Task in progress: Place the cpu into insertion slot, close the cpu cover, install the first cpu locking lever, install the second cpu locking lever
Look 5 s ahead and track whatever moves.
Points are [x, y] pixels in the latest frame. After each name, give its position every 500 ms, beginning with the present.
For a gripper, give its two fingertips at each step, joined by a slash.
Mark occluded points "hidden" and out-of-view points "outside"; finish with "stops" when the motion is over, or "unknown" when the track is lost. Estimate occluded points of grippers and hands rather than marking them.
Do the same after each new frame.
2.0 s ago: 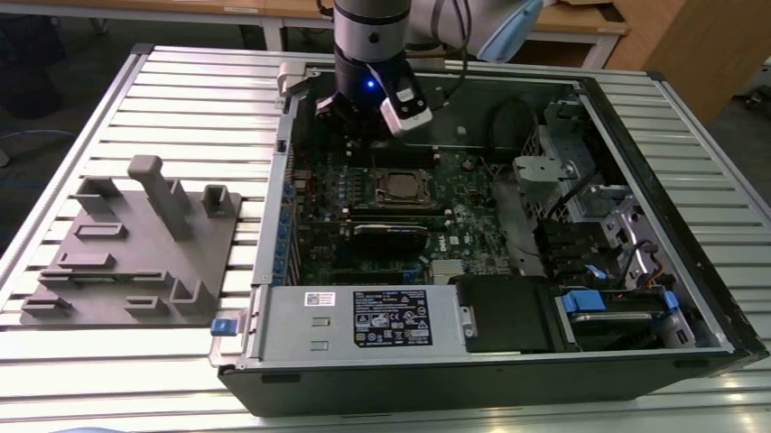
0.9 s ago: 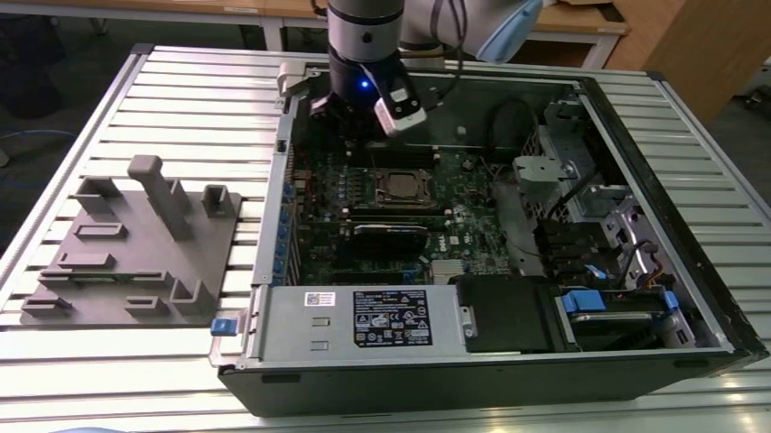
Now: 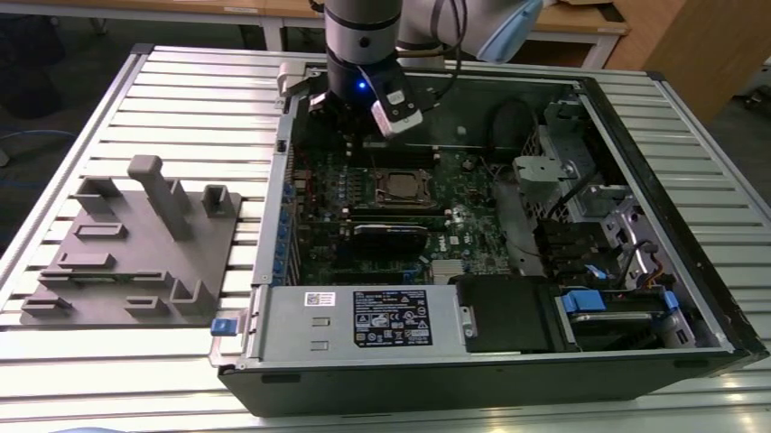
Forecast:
metal CPU locking lever: [372, 156] [372, 156] [372, 156] [372, 156] [372, 156] [372, 156] [372, 156] [373, 156] [374, 155] [385, 158] [396, 160]
gripper: [357, 151]/[357, 151] [357, 149]/[357, 149] [357, 147]/[357, 147] [357, 147]/[357, 147] [357, 147]/[357, 147] [357, 146]/[357, 146] [357, 145]/[357, 145] [358, 145]/[358, 145] [364, 145]/[364, 145] [372, 145]/[372, 145] [374, 145]/[374, 145]

